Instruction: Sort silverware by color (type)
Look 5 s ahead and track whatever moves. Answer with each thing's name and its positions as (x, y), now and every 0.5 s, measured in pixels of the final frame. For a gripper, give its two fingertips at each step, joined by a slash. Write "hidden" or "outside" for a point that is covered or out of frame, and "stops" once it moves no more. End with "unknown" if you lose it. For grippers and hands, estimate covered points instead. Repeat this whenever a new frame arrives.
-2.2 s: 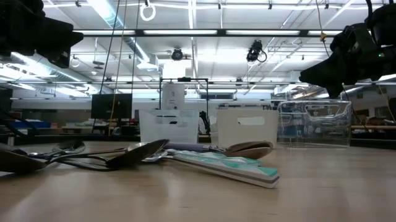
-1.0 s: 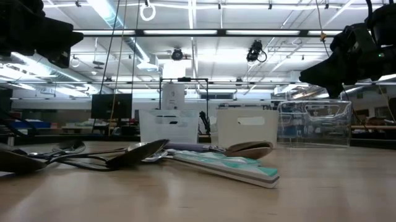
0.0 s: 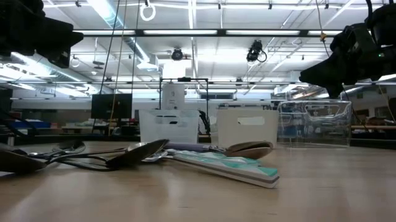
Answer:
robot's left gripper: (84, 37)/(74, 29) (84, 37)/(74, 29) (84, 37)/(74, 29) (84, 28)/(75, 17) (84, 22)/(75, 9) (84, 28)/(76, 14) (91, 45)/(82, 27) (86, 73)/(76, 55) (92, 78)/(84, 62) (96, 84)/(90, 70) (99, 85)/(93, 71)
robot's right gripper: (300, 76)/(298, 81) (300, 76)/(298, 81) (300, 77)/(298, 81) (298, 71)/(297, 76) (296, 50)/(295, 57) (290, 50)/(289, 56) (270, 58)/(270, 63) (237, 68)/(238, 72) (205, 78)/(207, 81) (192, 108)/(198, 109) (211, 136)/(221, 134)

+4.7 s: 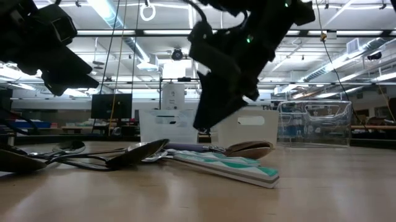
gray-handled spoon: (220, 149) (220, 149) (238, 152) (273, 154) (273, 154) (280, 153) (267, 133) (250, 109) (239, 94) hidden hidden
gray-handled spoon: (222, 152) (222, 152) (228, 153) (236, 154) (243, 154) stops
robot's right gripper: (198, 129)/(208, 129) (211, 136)/(221, 134) (239, 157)/(246, 153) (255, 160)/(259, 158) (278, 163)/(280, 163) (276, 161)/(277, 161) (262, 117)/(263, 118) (239, 82)/(240, 83) (240, 102)/(241, 102) (245, 129)/(246, 129) (245, 135)/(251, 134)

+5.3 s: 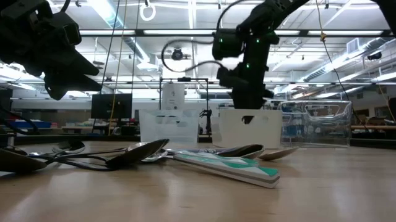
gray-handled spoon: (212, 152) (212, 152) (212, 152) (212, 152) (212, 152) (213, 151) (222, 150) (228, 140) (230, 114) (233, 89) (236, 65)
gray-handled spoon: (243, 154) (243, 154) (243, 154) (243, 154) (243, 154) (241, 153) (232, 153) (226, 153) stops
robot's left gripper: (102, 88)/(99, 73) (104, 89)/(103, 75) (106, 88)/(104, 76) (112, 85)/(110, 77) (111, 86)/(109, 78) (110, 87)/(108, 78) (97, 87)/(89, 73) (86, 85)/(75, 67) (85, 88)/(74, 71) stops
robot's right gripper: (238, 122)/(246, 122) (221, 94)/(229, 96) (216, 82)/(224, 86) (224, 83)/(233, 88) (227, 113)/(236, 117) (241, 154)/(248, 153) (246, 161)/(248, 161) (249, 151)/(250, 151) (249, 139)/(249, 139) (241, 99)/(241, 99) (240, 61)/(240, 61)

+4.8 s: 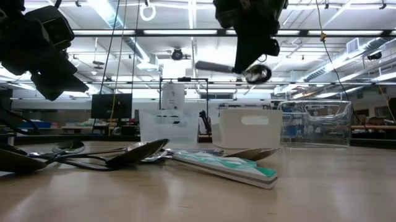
gray-handled spoon: (235, 70) (239, 58) (239, 70) (241, 76) (243, 90) (242, 100) (243, 105) hidden hidden hidden hidden
robot's left gripper: (87, 89)/(77, 72) (90, 84)/(80, 67) (94, 81)/(87, 63) (96, 81)/(90, 63) (99, 75)/(94, 55) (106, 54)/(97, 34) (121, 44)/(114, 26) (132, 47)/(124, 28) (144, 85)/(133, 75) (181, 100)/(178, 91) (154, 107)/(142, 98)
robot's right gripper: (239, 72)/(239, 72) (244, 61)/(244, 61) (243, 71)/(243, 71) (244, 78)/(244, 78) (247, 92)/(247, 92) (245, 103)/(245, 103) (245, 110)/(245, 110) (246, 130)/(246, 130) (237, 119)/(242, 120) (234, 90)/(237, 91) (257, 81)/(262, 83)

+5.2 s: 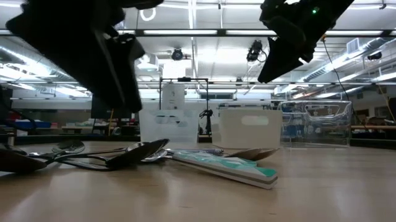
black spoon: (106, 157) (106, 157) (110, 154) (115, 146) (106, 135) (131, 115) (147, 90) (158, 70) (170, 84) (182, 98) (176, 117)
robot's left gripper: (140, 111)/(125, 108) (150, 142)/(142, 156) (144, 157)/(140, 170) (144, 159)/(143, 161) (132, 117)/(131, 118) (162, 112)/(162, 113) (168, 87)/(167, 88) (188, 43)/(188, 43) (203, 56)/(204, 55) (202, 86)/(203, 86) (194, 109)/(195, 108)
robot's right gripper: (259, 82)/(264, 83) (253, 69)/(259, 70) (249, 71)/(254, 72) (248, 71)/(253, 72) (242, 71)/(247, 72) (239, 69)/(243, 70) (245, 69)/(249, 72) (262, 70)/(266, 75) (285, 97)/(284, 99) (304, 103)/(296, 104) (316, 118)/(306, 115)

